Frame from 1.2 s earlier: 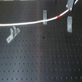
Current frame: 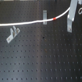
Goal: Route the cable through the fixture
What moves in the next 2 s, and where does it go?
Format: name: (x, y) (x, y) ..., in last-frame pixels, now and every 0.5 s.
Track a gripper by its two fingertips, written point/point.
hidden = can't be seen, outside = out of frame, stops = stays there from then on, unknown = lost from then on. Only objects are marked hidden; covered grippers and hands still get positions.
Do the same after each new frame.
white cable with red band: (41, 21) (42, 22) (43, 23) (43, 24) (42, 24)
robot gripper: (81, 4)/(79, 3) (77, 11)/(76, 8) (73, 17)/(72, 14) (69, 19)/(68, 16) (66, 18)/(65, 15)

